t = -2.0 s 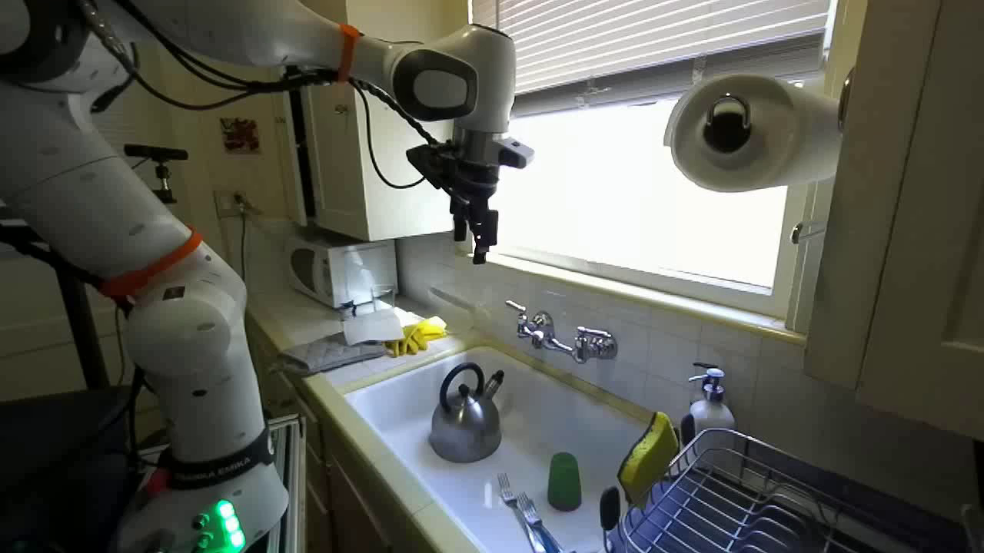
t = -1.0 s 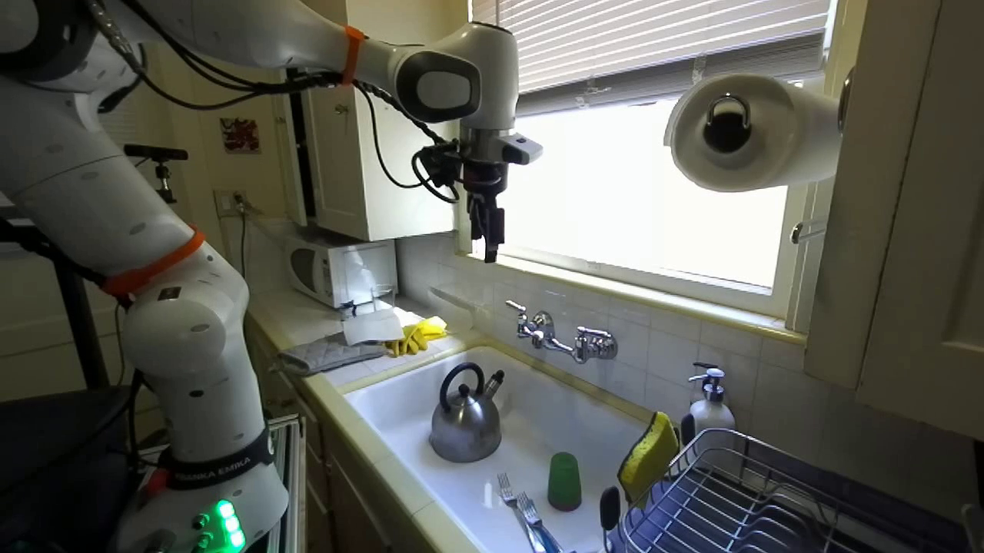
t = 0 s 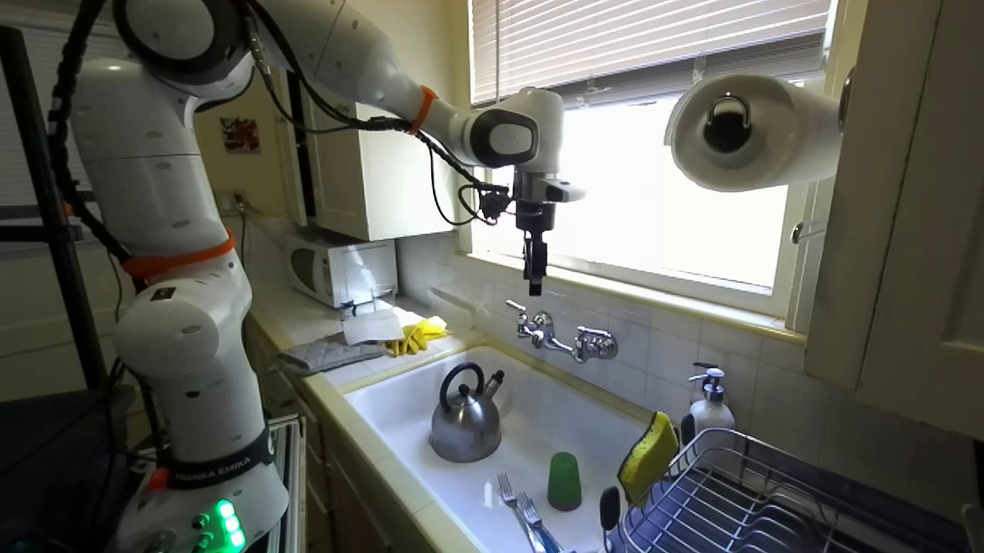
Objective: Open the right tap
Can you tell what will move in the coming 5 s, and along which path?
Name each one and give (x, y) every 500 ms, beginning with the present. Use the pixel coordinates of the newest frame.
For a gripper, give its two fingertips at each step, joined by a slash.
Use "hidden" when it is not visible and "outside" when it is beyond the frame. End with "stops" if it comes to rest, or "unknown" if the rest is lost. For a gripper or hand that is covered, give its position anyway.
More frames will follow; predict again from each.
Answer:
gripper: (535, 296)/(528, 281) (531, 298)/(520, 284) (536, 312)/(516, 300) (555, 330)/(523, 321) (563, 329)/(526, 324) (560, 334)/(523, 329) (554, 340)/(519, 335) (545, 339)/(510, 334) (529, 337)/(495, 330) (520, 334)/(486, 326) (529, 321)/(501, 315)

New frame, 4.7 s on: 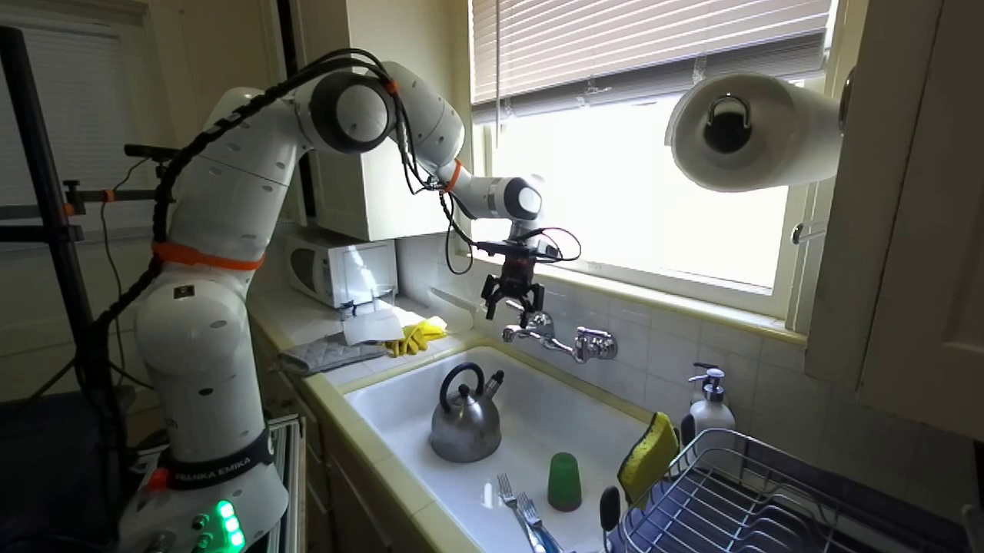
gripper: (522, 328)/(491, 320) (537, 321)/(513, 314) (546, 326)/(533, 316) (556, 321)/(549, 310) (583, 316)/(587, 301) (595, 334)/(605, 319) (594, 343)/(605, 327) (590, 350)/(602, 334) (574, 344)/(589, 331) (582, 337)/(600, 322) (587, 352)/(606, 338)

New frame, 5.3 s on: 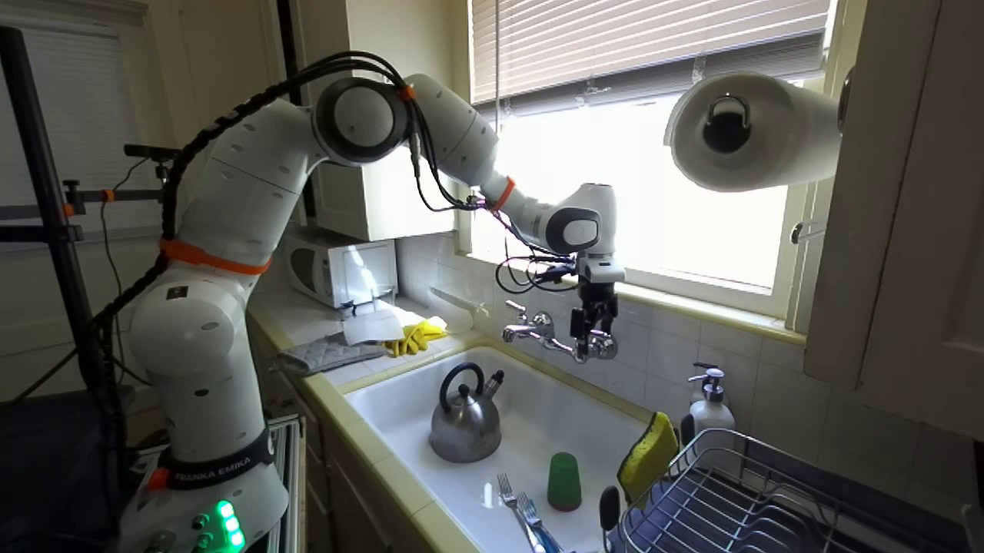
gripper: (584, 353)/(604, 339) (573, 349)/(594, 336) (567, 351)/(591, 339) (566, 350)/(592, 340) (575, 354)/(602, 343) (575, 357)/(602, 346) (566, 359)/(595, 349) (562, 362)/(594, 351) (563, 354)/(596, 342) (555, 353)/(590, 343) (550, 352)/(586, 343)

